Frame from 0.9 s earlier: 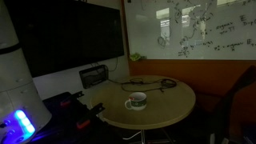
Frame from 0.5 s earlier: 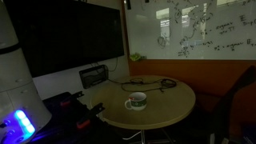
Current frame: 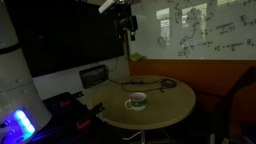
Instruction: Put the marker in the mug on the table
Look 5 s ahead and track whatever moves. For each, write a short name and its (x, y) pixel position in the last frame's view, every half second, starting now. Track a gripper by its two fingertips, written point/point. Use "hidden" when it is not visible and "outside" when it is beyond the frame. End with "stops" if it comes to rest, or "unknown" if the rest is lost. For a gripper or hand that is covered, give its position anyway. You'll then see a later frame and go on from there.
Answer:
orange marker: (136, 101) (136, 101) (136, 101) (136, 101) (136, 101) (136, 101) (136, 101) (136, 101) (137, 95) (132, 95) (125, 96)
gripper: (133, 41)/(124, 42) (134, 69)/(125, 68) (137, 71)/(128, 69) (136, 79)/(128, 77) (139, 92)/(131, 88) (140, 97)/(136, 95) (139, 101)/(134, 98) (136, 101)/(134, 100) (136, 96)/(135, 95) (130, 87)/(129, 86) (119, 91)/(117, 91)

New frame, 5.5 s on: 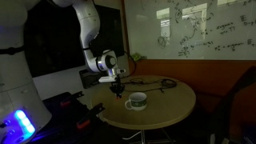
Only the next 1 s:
orange marker: (118, 98) (122, 101) (124, 102)
gripper: (121, 97)/(119, 97) (124, 96)/(121, 96) (128, 93)/(121, 92)

